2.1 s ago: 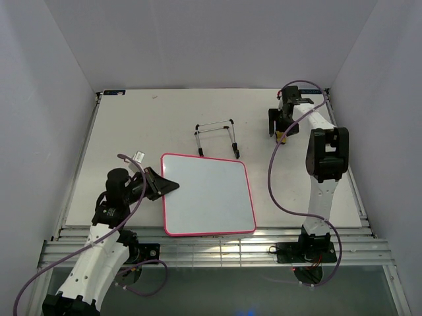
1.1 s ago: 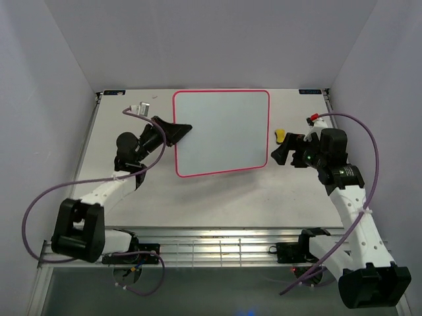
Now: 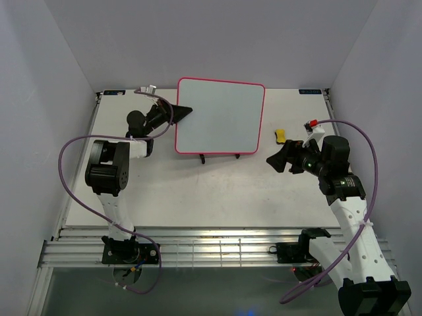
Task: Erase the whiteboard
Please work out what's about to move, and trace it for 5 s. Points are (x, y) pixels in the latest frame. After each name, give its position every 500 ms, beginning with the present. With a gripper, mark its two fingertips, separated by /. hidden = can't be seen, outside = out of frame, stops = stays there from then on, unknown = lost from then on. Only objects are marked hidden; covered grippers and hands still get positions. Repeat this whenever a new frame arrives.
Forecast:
pink-framed whiteboard: (220, 117) (219, 109) (214, 115) (213, 116) (212, 118) (213, 119) (213, 121) stops
left gripper: (193, 109)/(191, 111) (192, 102)/(190, 105) (188, 107)/(186, 109) (186, 108)/(185, 110) (185, 113)/(184, 116) (186, 115)/(185, 118) (186, 119)/(184, 121) (184, 123)/(183, 126) (186, 131)/(185, 133) (190, 140)/(188, 143) (168, 123)/(160, 126)
right gripper: (269, 163)/(290, 172) (268, 163)/(290, 172) (266, 164)/(289, 172) (263, 164)/(287, 173) (262, 165)/(286, 173) (261, 165)/(285, 173) (259, 165)/(284, 173) (258, 166)/(284, 174) (258, 167)/(284, 174) (258, 167)/(282, 174) (259, 160)/(278, 164)

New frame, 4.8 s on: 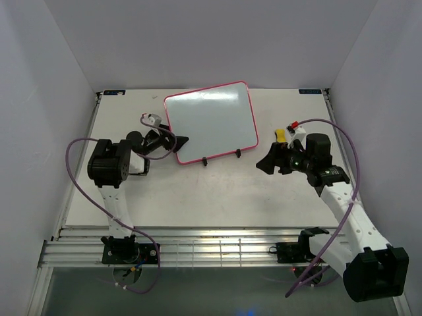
yellow eraser: (280, 136) hidden (280, 136) (280, 136) (280, 136) (281, 136) (214, 126) hidden hidden hidden hidden
left gripper: (189, 138)/(185, 142) (145, 105)/(131, 108) (123, 112)/(141, 126) (132, 136)/(150, 153) (137, 141)/(154, 158) (137, 141)/(154, 158) (132, 141)/(148, 159) stops
right gripper: (258, 167)/(280, 172) (260, 152)/(276, 155) (270, 137)/(284, 139) (274, 135)/(288, 136) (276, 137)/(287, 136) (277, 137)/(286, 136) (211, 128)/(218, 126) (182, 123)/(189, 119) (175, 122)/(182, 118) (172, 122)/(179, 118) (172, 125)/(178, 122)

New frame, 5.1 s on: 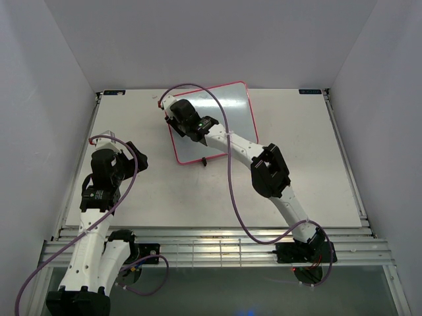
yellow eraser: hidden hidden hidden hidden hidden (225, 120) (281, 143) (286, 146) stops
left gripper: (129, 142)/(147, 158) (129, 142)/(147, 158) (129, 142)/(147, 158) (129, 142)/(147, 158) (129, 142)/(147, 158) (129, 142)/(146, 157) (129, 142)/(146, 157) (129, 142)/(146, 157) (117, 124)/(139, 136) (113, 146)/(134, 151) (112, 152)/(131, 156)
right gripper: (171, 126)/(178, 122) (172, 132)/(178, 128) (171, 119)/(178, 115) (174, 123)/(180, 119) (179, 134)/(186, 130) (217, 125)/(225, 122) (277, 143)/(286, 143) (281, 146)/(295, 147) (277, 148)/(293, 149) (289, 177)/(304, 179) (296, 182)/(310, 185)

